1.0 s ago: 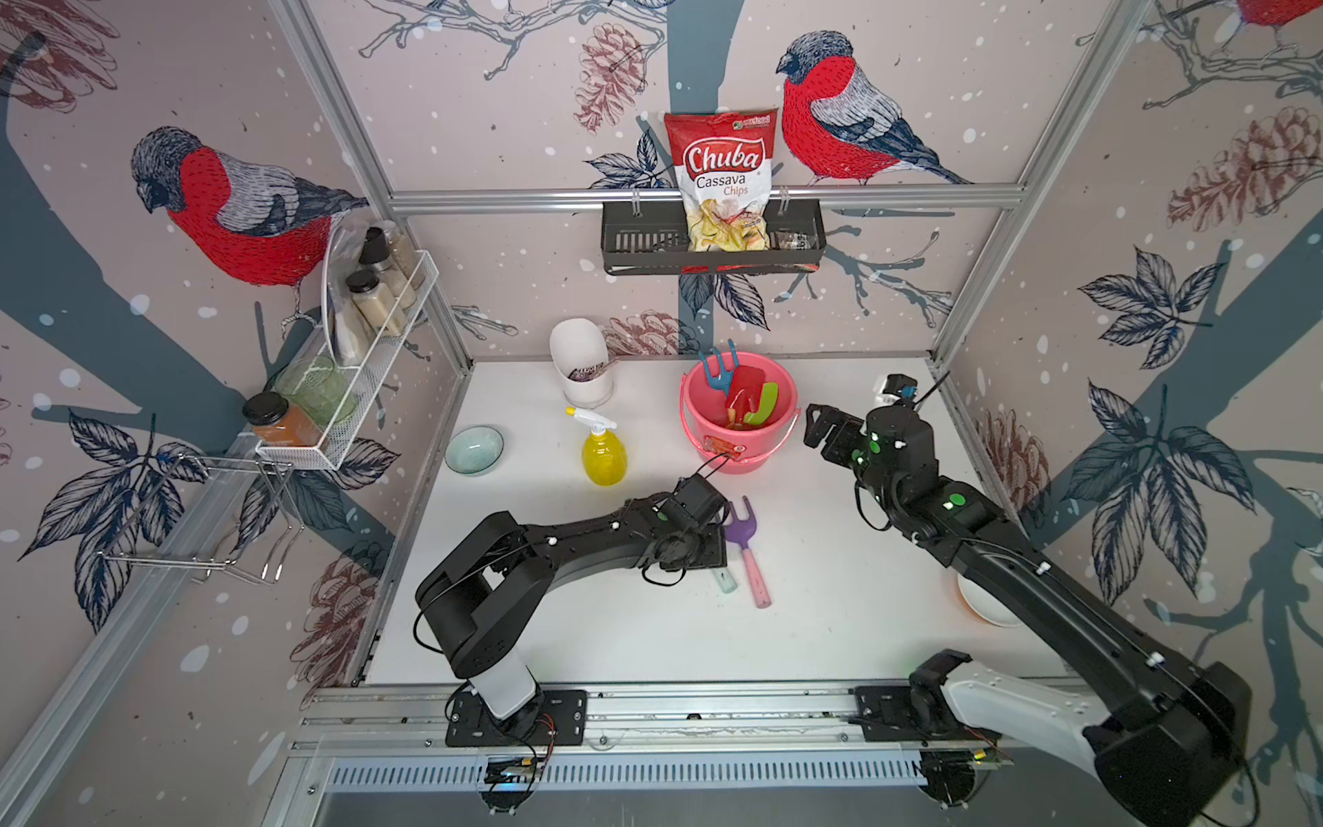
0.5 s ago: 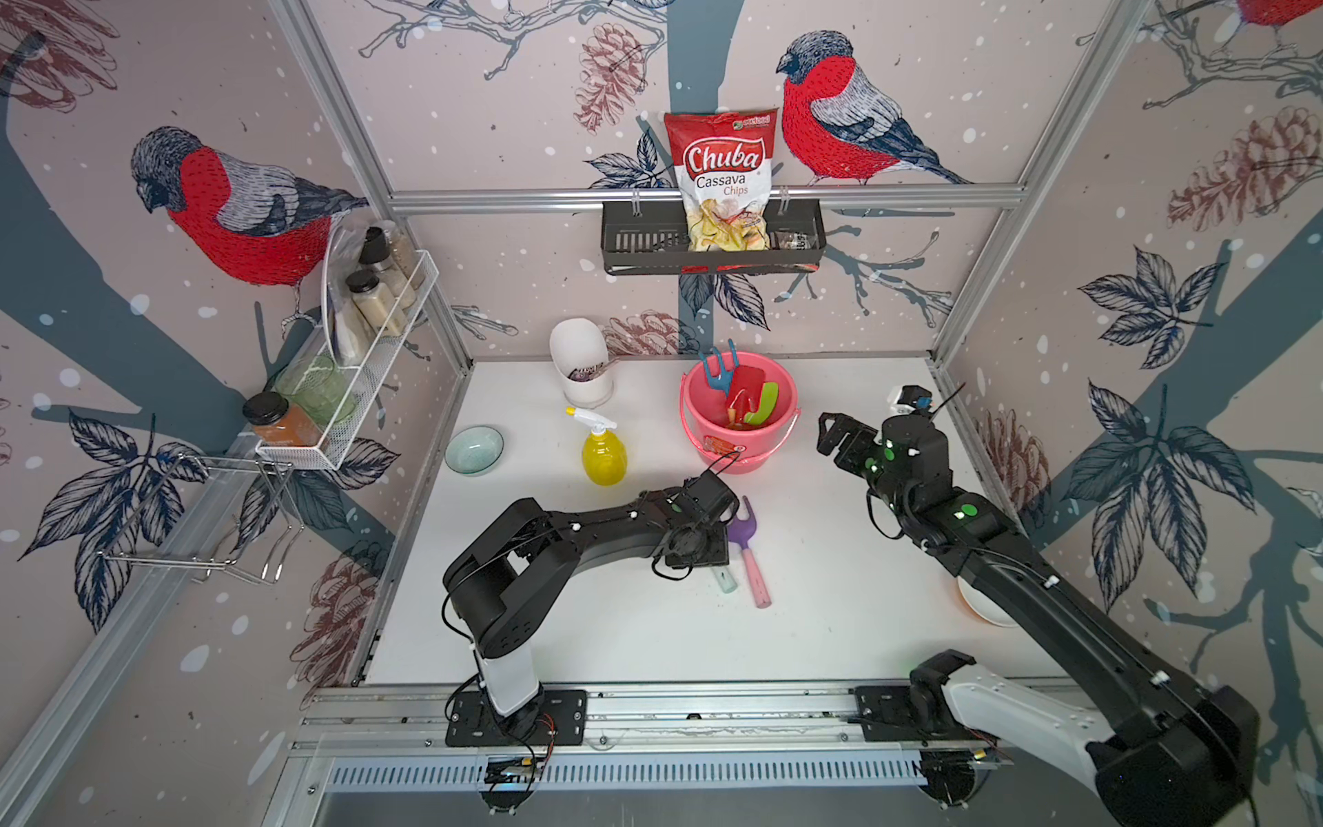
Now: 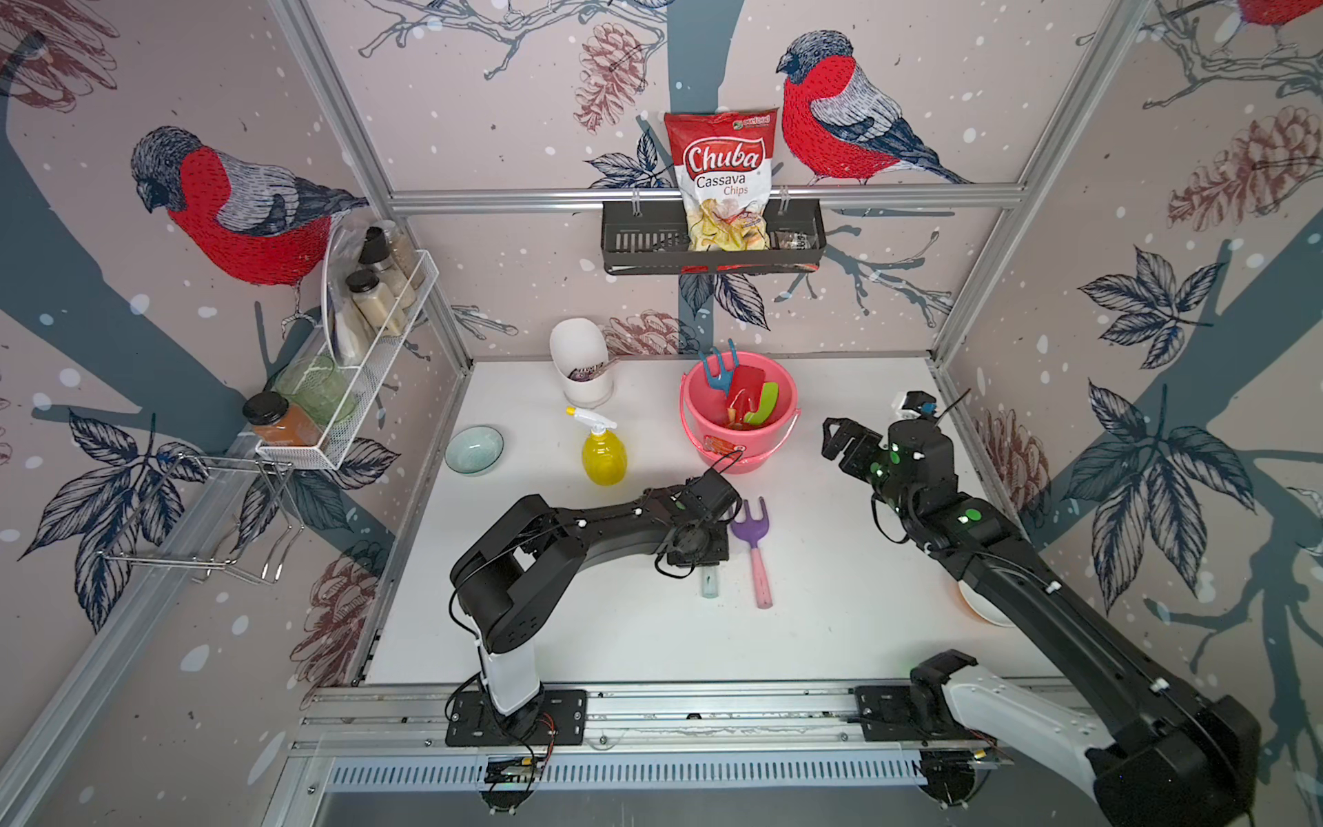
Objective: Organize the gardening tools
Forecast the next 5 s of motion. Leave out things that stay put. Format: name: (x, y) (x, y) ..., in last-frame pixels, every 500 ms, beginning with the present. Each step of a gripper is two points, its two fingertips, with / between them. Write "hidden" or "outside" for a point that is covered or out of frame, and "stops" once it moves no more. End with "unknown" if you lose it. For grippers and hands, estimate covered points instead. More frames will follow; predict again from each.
light blue toy trowel: (707, 544) (702, 522) (707, 444) (707, 380) (715, 369) (723, 375) (723, 383) (742, 408) stops
robot's left gripper: (706, 556)/(715, 555) (698, 546)/(709, 546) (707, 461)/(719, 462) (707, 388)/(719, 391) (725, 378)/(735, 382) (727, 382)/(737, 386) (714, 375)/(742, 385) (707, 370)/(744, 383) (672, 386)/(724, 403) (632, 447)/(684, 461) (621, 457)/(674, 470)
robot's right gripper: (828, 422)/(875, 445) (824, 432)/(869, 455) (806, 452)/(850, 470) (800, 467)/(842, 483) (783, 485)/(824, 497) (779, 496)/(820, 507) (774, 499)/(816, 509) (770, 504)/(811, 514) (747, 534)/(793, 540) (735, 570)/(777, 568) (748, 563)/(759, 561)

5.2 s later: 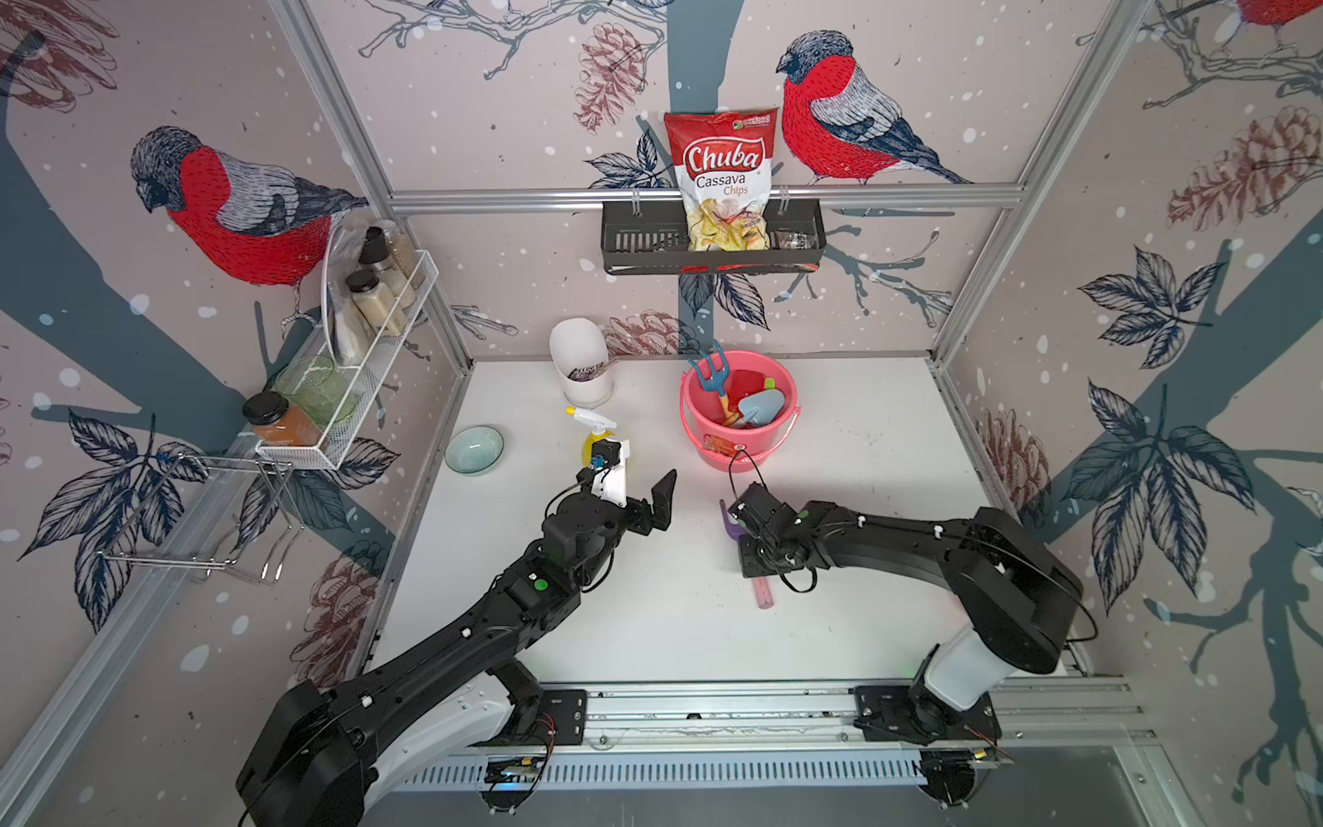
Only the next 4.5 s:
purple garden fork with pink handle: (750, 552) (736, 546) (760, 457) (783, 368) (757, 360) (752, 366) (749, 376) (747, 385) stops
robot's left gripper: (621, 459)/(674, 472) (622, 461)/(674, 474) (622, 460)/(675, 472) (630, 470)/(680, 484) (631, 476)/(680, 490) (631, 478)/(680, 492) (626, 473)/(676, 486) (583, 465)/(637, 473) (526, 472)/(581, 467) (506, 483)/(559, 475)
robot's right gripper: (752, 561)/(755, 561) (734, 553)/(741, 552) (759, 468)/(767, 467) (776, 387)/(785, 387) (749, 375)/(757, 376) (737, 379)/(754, 380) (736, 380)/(784, 385) (798, 404)/(850, 406) (862, 455)/(918, 466) (895, 465)/(952, 484)

